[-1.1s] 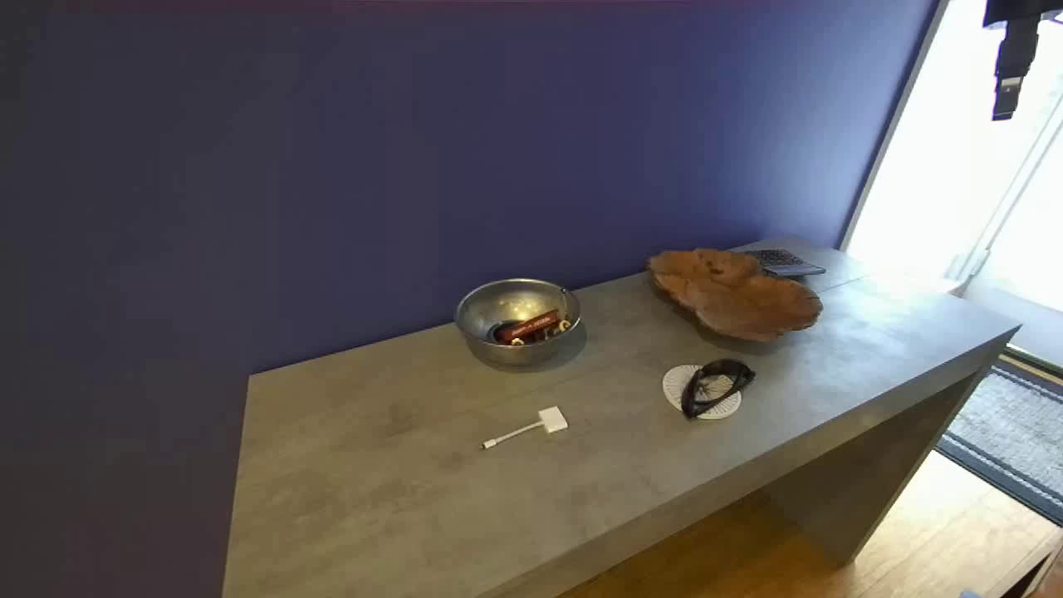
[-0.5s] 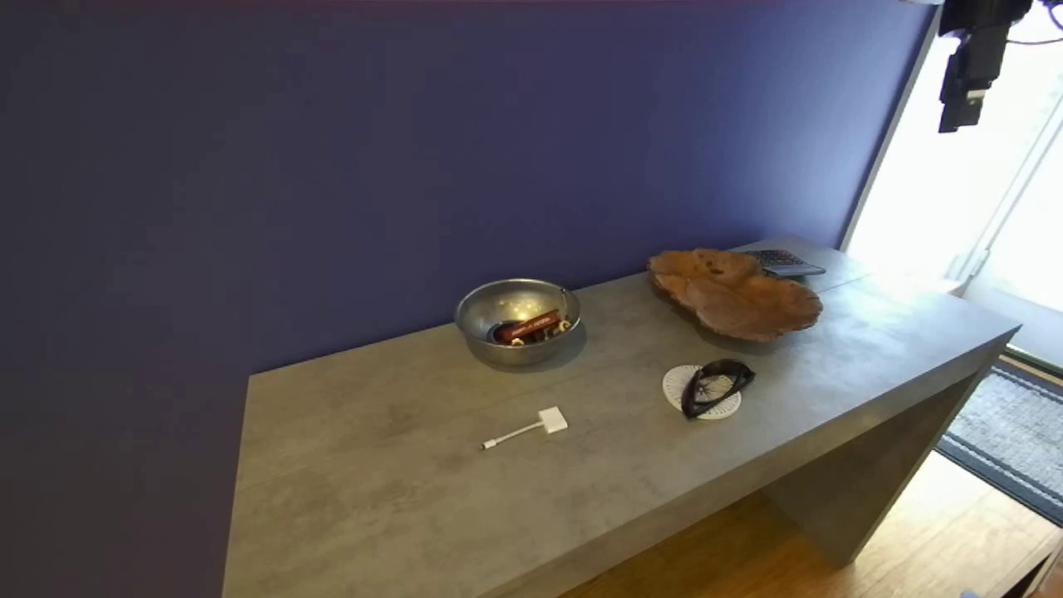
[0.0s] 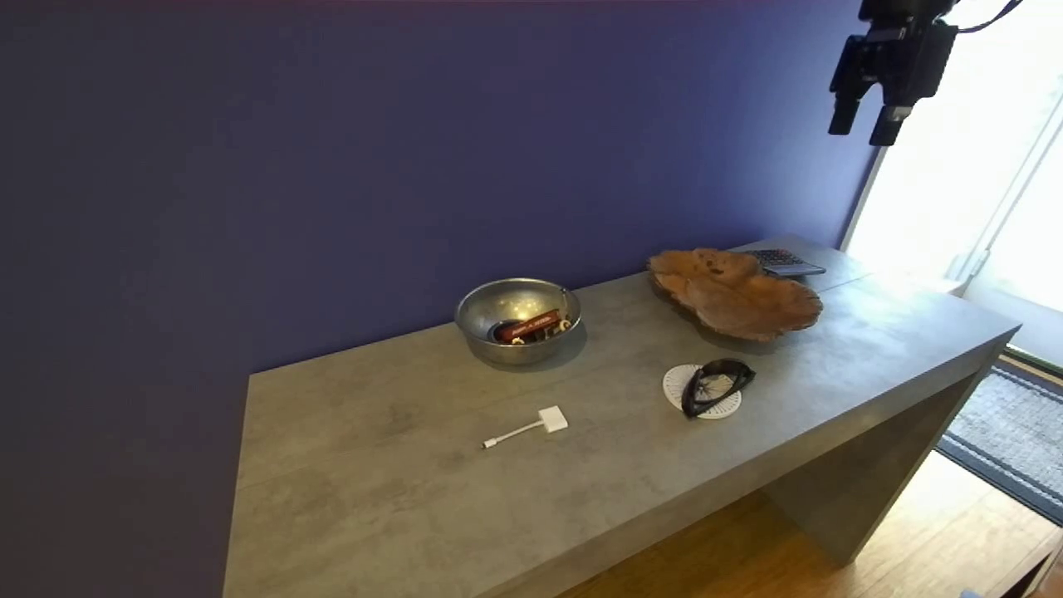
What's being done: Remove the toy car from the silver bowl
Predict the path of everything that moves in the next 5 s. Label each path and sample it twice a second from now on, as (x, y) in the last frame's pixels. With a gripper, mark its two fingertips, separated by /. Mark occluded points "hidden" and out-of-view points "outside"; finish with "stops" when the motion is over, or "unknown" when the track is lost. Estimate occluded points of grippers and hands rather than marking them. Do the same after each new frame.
red toy car: (533, 329) (533, 329) (533, 329) (533, 329) (533, 329) (533, 329) (533, 329) (533, 329) (533, 329) (528, 324) (519, 294)
gripper: (839, 133)/(876, 144) (812, 135)/(849, 147) (666, 200)/(691, 229) (642, 221)/(663, 250) (594, 251)/(603, 284) (560, 274)/(561, 305) (553, 280)/(552, 310) (536, 292)/(532, 317) (539, 316)/(536, 334) (533, 322)/(532, 326) (516, 293)/(515, 296)

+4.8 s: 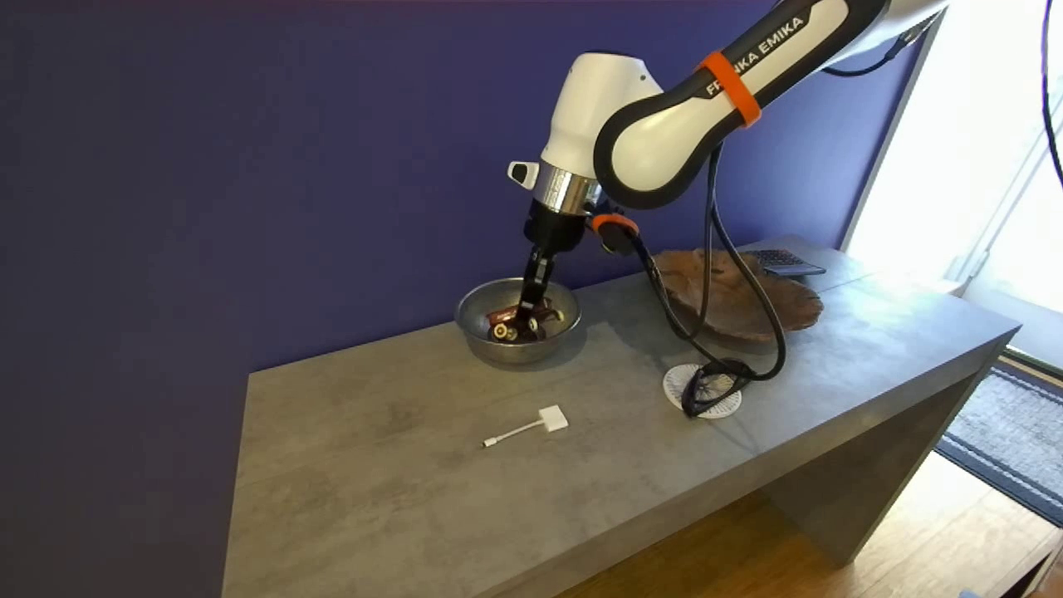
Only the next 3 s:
red toy car: (523, 319) (528, 264) (603, 243) (687, 236) (703, 252) (718, 269) (728, 279)
gripper: (524, 315)/(523, 319) (520, 256)/(519, 260) (603, 231)/(601, 235) (685, 228)/(683, 232) (722, 235)/(719, 239) (726, 262)/(722, 266) (728, 266)/(715, 278)

